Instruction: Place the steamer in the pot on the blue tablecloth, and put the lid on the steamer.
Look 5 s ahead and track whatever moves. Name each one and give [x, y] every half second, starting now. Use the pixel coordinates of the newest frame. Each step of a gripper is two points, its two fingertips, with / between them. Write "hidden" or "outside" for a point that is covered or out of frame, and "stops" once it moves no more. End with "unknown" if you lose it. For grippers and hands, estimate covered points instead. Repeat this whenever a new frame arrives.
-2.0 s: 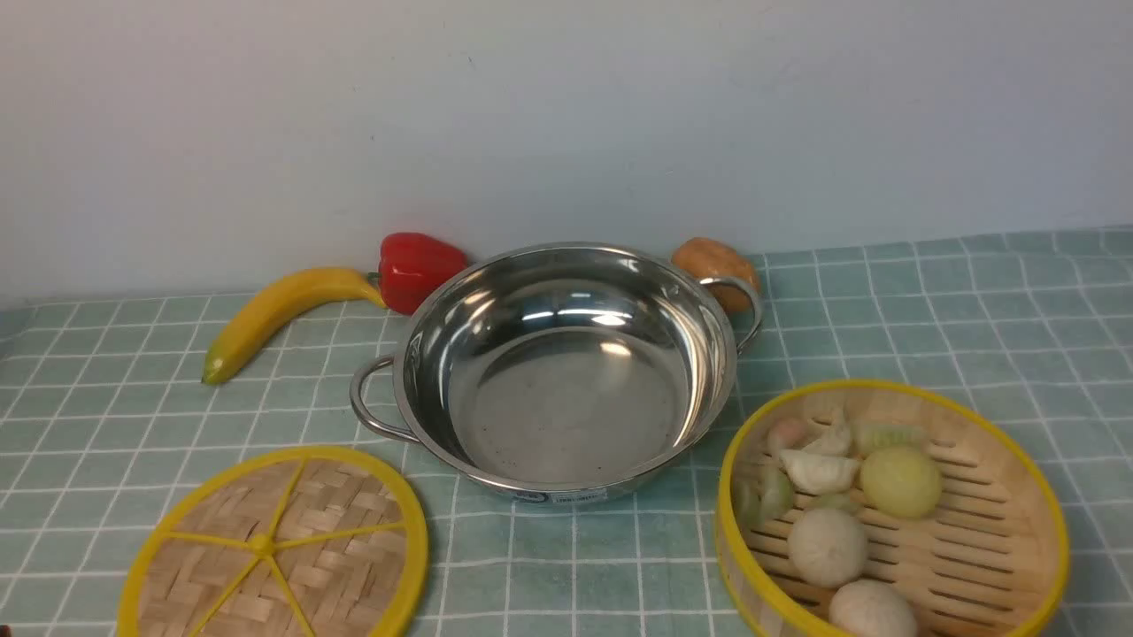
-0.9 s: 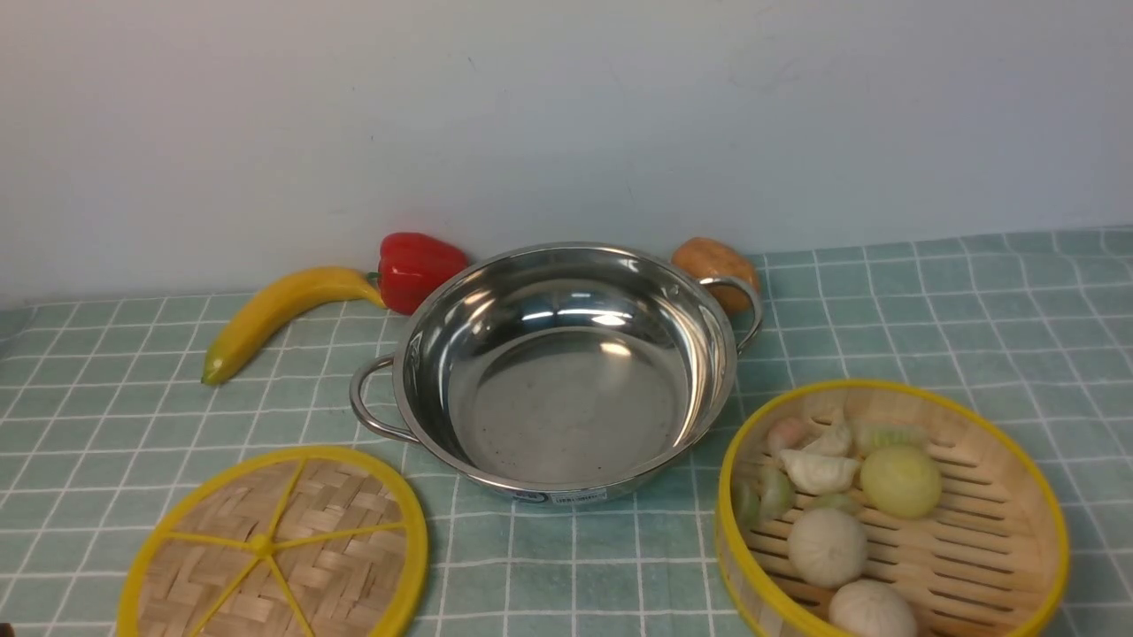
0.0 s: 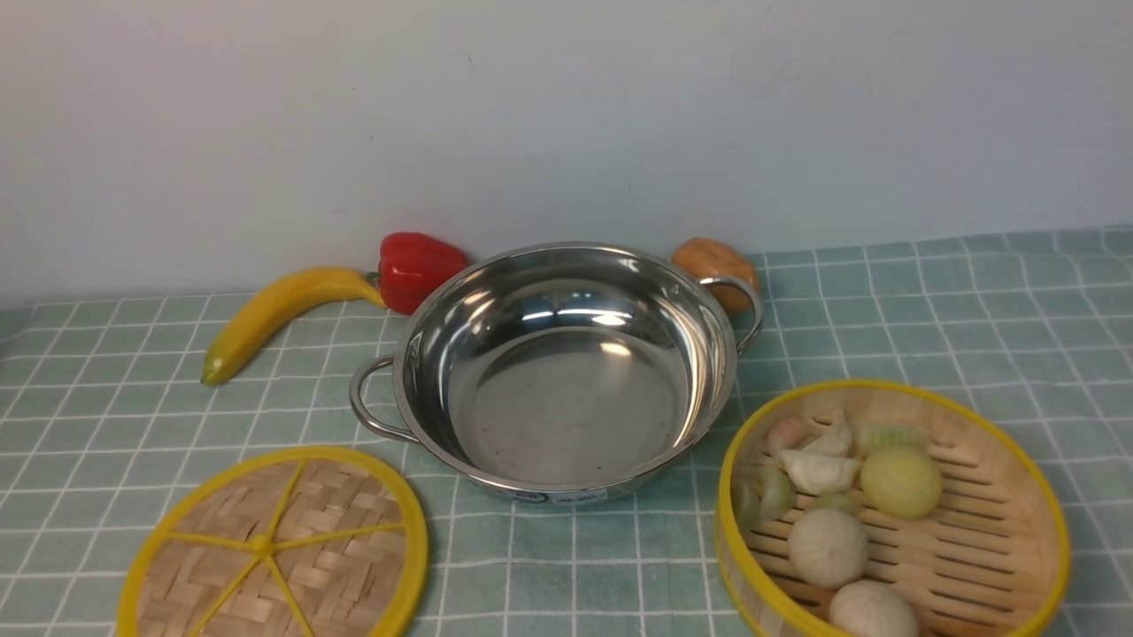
yellow-rimmed bamboo steamer with buns and dumplings: [890, 526] [890, 526] [890, 526] [890, 526] [890, 526] [899, 527] [921, 531] [899, 508] [706, 375] [586, 308] [578, 335]
robot's left gripper: outside outside outside [115, 597]/[161, 593] [119, 587]/[164, 584] stops
robot's right gripper: outside outside outside [1080, 459]/[1122, 456] [1037, 498]/[1077, 497] [1020, 532]/[1049, 532] [1095, 574]/[1107, 573] [1097, 458]/[1110, 458] [775, 233]/[784, 231] [697, 264]/[705, 262] [681, 309]/[689, 307]

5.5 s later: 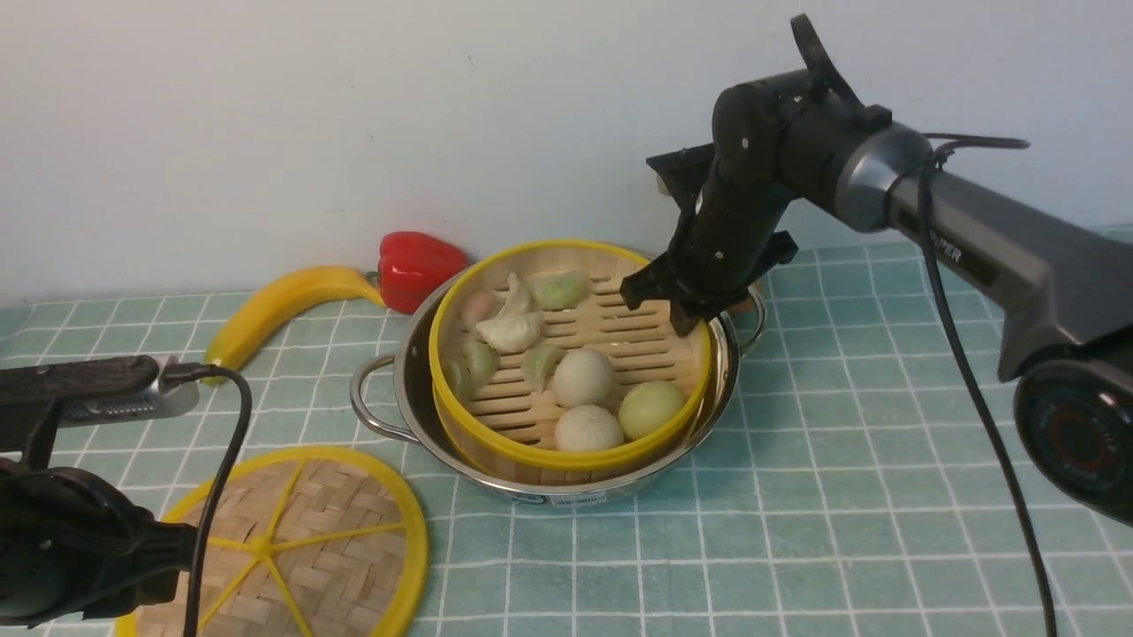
yellow-rimmed woven bamboo lid: [271, 561] [271, 561] [271, 561] [271, 561] [271, 561] [267, 562] [101, 526] [398, 283] [577, 303] [568, 223] [560, 254]
robot's left gripper: [126, 585]/[171, 581] [126, 585]/[171, 581] [140, 541]/[183, 536] [255, 488]/[291, 489] [241, 527]/[278, 529] [254, 554]/[286, 556] [96, 496]/[120, 498] [381, 239]/[400, 245] [564, 263]/[581, 269] [558, 212]/[576, 217] [517, 195]/[536, 201]
robot's right gripper: [676, 329]/[684, 327] [666, 327]/[680, 323] [651, 308]/[686, 299] outside outside outside outside outside outside outside outside

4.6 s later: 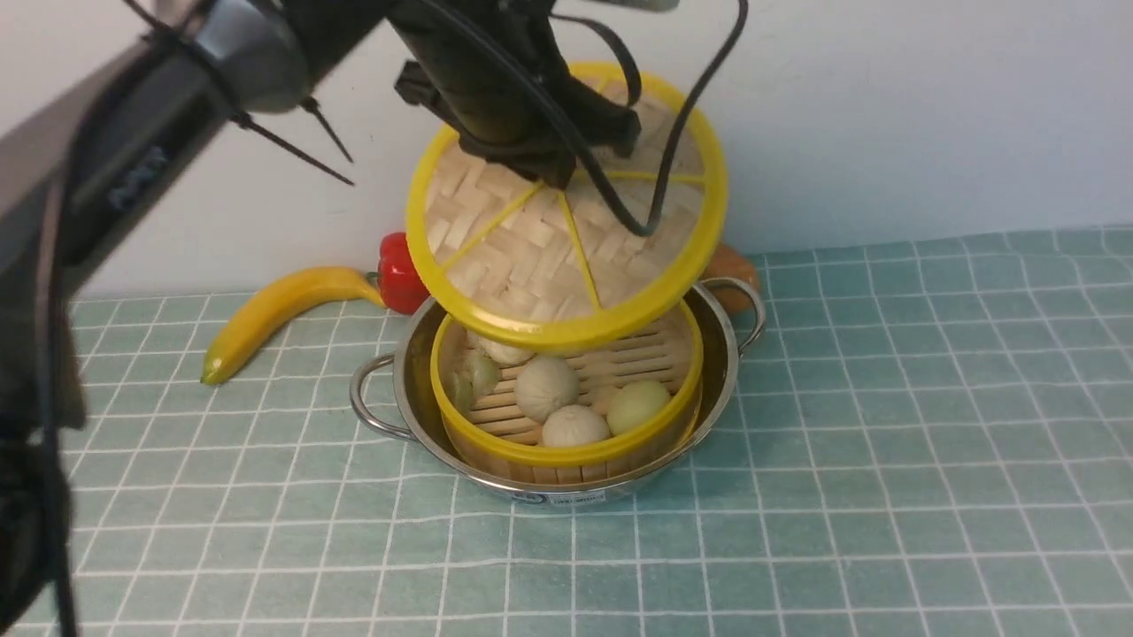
yellow-rimmed woven bamboo lid: [566, 207] [558, 266] [550, 325] [552, 350] [560, 352] stops
robot's left gripper: [544, 171]/[563, 176] [526, 229]/[544, 235] [536, 296]/[552, 303] [538, 314]/[553, 321] [548, 310]/[565, 316] [551, 310]/[566, 316] [553, 305]/[569, 311] [554, 309]/[570, 315] [536, 288]/[584, 308] [509, 28]/[561, 43] outside

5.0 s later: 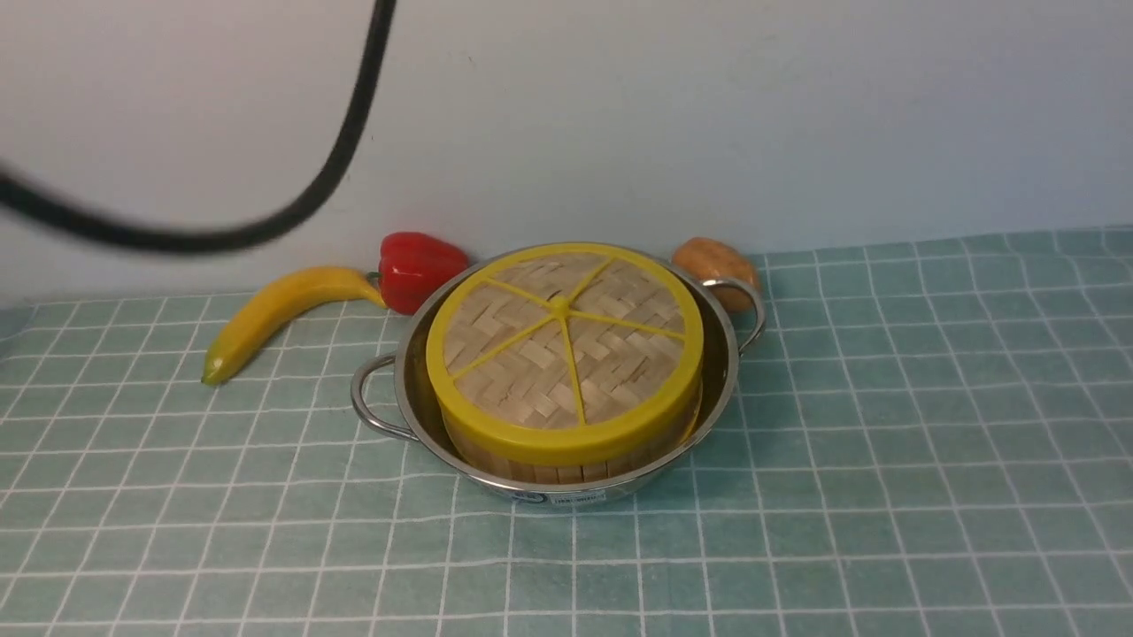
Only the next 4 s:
robot's left gripper: outside [222, 386]/[223, 386] [198, 450]/[202, 451] outside outside outside stops

